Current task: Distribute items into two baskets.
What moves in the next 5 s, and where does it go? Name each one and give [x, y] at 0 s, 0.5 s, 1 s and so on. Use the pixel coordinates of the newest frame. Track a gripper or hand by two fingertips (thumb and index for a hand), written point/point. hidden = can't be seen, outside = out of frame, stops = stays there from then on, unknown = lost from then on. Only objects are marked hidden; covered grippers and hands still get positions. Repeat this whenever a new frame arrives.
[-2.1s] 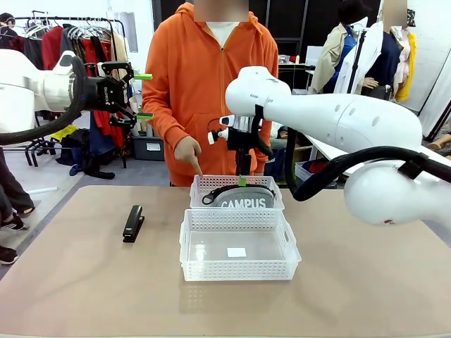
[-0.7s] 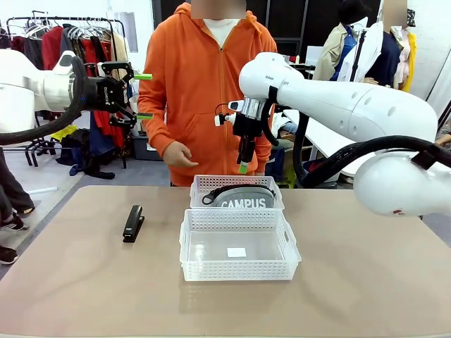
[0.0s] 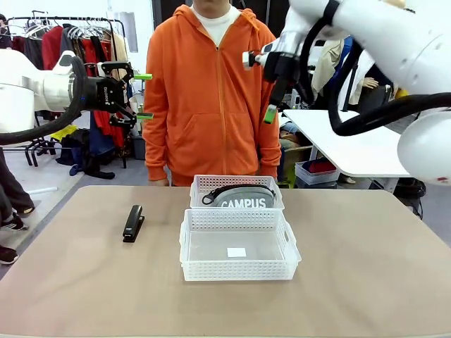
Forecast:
hand on the left: [168, 189]/[163, 196] [171, 191]/[166, 199] [172, 192]/[167, 200] [173, 192]/[167, 200] [172, 192]/[167, 200] [172, 192]/[167, 200] [171, 192]/[166, 200] [171, 192]/[166, 200] [172, 192]/[167, 199] [173, 192]/[168, 199] [176, 185]/[172, 194]
hand on the right: outside outside [278, 186]/[281, 194] [272, 186]/[275, 194] [268, 186]/[270, 195] [266, 187]/[269, 195] [265, 187]/[268, 195] outside outside outside outside
robot's right gripper: [269, 124]/[268, 121] [293, 103]/[289, 92] [319, 113]/[307, 100] [364, 155]/[358, 150] [352, 154]/[338, 139] [341, 151]/[328, 134] [324, 145]/[315, 121] [309, 117]/[312, 85] [309, 106]/[316, 73] stops

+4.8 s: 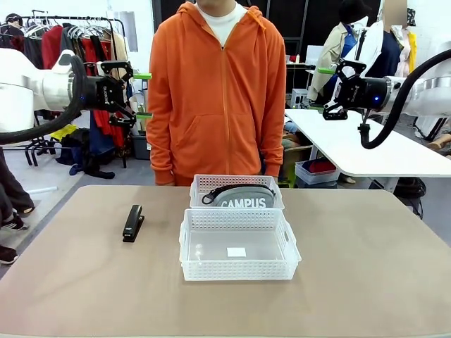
hand on the left: [174, 191]/[168, 199] [180, 176]/[177, 186] [157, 170]/[145, 186] [149, 172]/[135, 191] [151, 173]/[138, 194] [152, 174]/[140, 196] [154, 175]/[142, 196] [155, 175]/[143, 197] stops
robot's left gripper: [152, 79]/[153, 114] [152, 79]/[153, 114] [152, 79]/[153, 114] [152, 79]/[153, 114] [152, 79]/[153, 114] [152, 79]/[153, 114] [153, 90]/[149, 123] [142, 116]/[124, 135] [146, 140]/[120, 144] [151, 150]/[125, 153] [148, 152]/[121, 153]

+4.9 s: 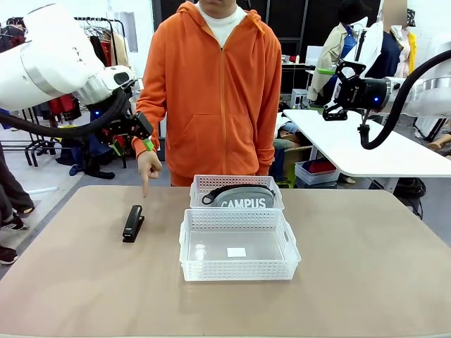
black stapler: [133, 223] [133, 223] [133, 223] [133, 223] [132, 223] [132, 223] [128, 217] [119, 194] [106, 158] [99, 130] [100, 121]
hand on the left: [156, 175]/[145, 197] [157, 174]/[148, 197] [159, 174]/[149, 196] [159, 174]/[150, 196] [159, 174]/[150, 197] [159, 174]/[150, 197] [158, 174]/[148, 197] [157, 172]/[147, 193] [163, 168]/[161, 184] [175, 181]/[171, 191] [178, 184]/[172, 193]
robot's left gripper: [150, 149]/[123, 152] [145, 173]/[115, 170] [151, 203]/[122, 201] [149, 217]/[119, 216] [147, 224]/[120, 223] [138, 225]/[126, 225] [136, 221]/[126, 221] [123, 197]/[113, 197] [112, 157]/[101, 157] [104, 124]/[93, 123] [105, 117]/[94, 117]

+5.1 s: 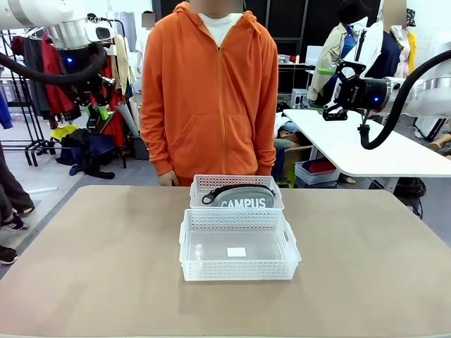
black stapler: [100, 120] [100, 120] [100, 120] [100, 120] [109, 110] [122, 100] [149, 94] [165, 100] [178, 106] [207, 124] [239, 159]
hand on the left: [178, 184]/[172, 193] [188, 179]/[185, 194] [198, 175]/[198, 196] [202, 171]/[202, 195] [209, 171]/[210, 196] [215, 171]/[216, 197] [219, 173]/[219, 199] [220, 173]/[221, 200] [221, 173]/[222, 200] [223, 175]/[223, 201] [224, 175]/[225, 202]
hand on the right: outside outside outside outside outside [267, 184]/[270, 192] [274, 186]/[277, 194] [276, 187]/[279, 195] stops
robot's left gripper: [105, 118]/[94, 117] [105, 118]/[94, 118] [105, 118]/[94, 118] [105, 118]/[94, 118] [109, 116]/[98, 115] [120, 98]/[113, 96] [145, 97]/[142, 92] [169, 109]/[168, 104] [169, 107]/[169, 101] [207, 123]/[208, 117] [235, 164]/[236, 158]

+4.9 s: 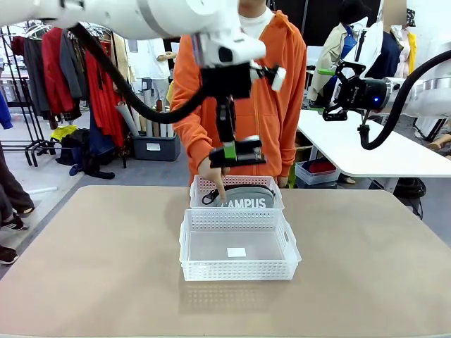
black stapler: [237, 154] [247, 182] [247, 185] [245, 191] [247, 205] [248, 219] [244, 231] [239, 241] [236, 243] stops
hand on the left: [224, 175]/[225, 201] [225, 176]/[225, 202] [226, 176]/[225, 202] [226, 177]/[226, 203] [225, 178]/[226, 204] [224, 180]/[225, 207] [223, 182]/[224, 209] [222, 185]/[222, 210] [222, 185]/[222, 210] [221, 184]/[220, 208] [218, 181]/[217, 205]
robot's left gripper: [232, 155]/[233, 149] [244, 185]/[244, 178] [244, 187]/[243, 181] [244, 189]/[243, 183] [243, 207]/[241, 201] [248, 220]/[246, 214] [245, 235]/[243, 229] [237, 244]/[235, 238] [236, 245]/[234, 239] [235, 247]/[232, 237] [236, 247]/[231, 228]

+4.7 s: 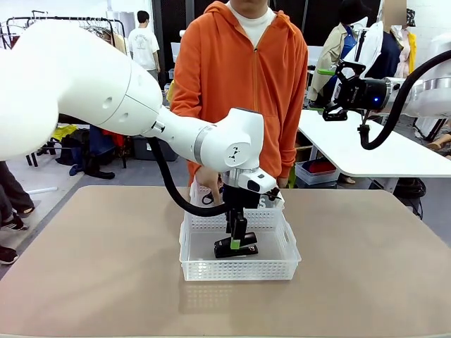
hand on the left: [220, 183]/[219, 207] [217, 180]/[215, 203] [214, 177]/[211, 199] [215, 175]/[211, 197] [215, 175]/[211, 197] [190, 157]/[189, 165] [188, 189]/[183, 196] stops
robot's left gripper: [236, 247]/[232, 234] [236, 245]/[231, 227] [235, 240]/[230, 221] [236, 237]/[231, 218] [236, 238]/[231, 219] [237, 233]/[229, 216] [239, 197]/[220, 196] [232, 162]/[210, 175] [235, 166]/[213, 178] [221, 131]/[204, 158] [185, 96]/[178, 129]

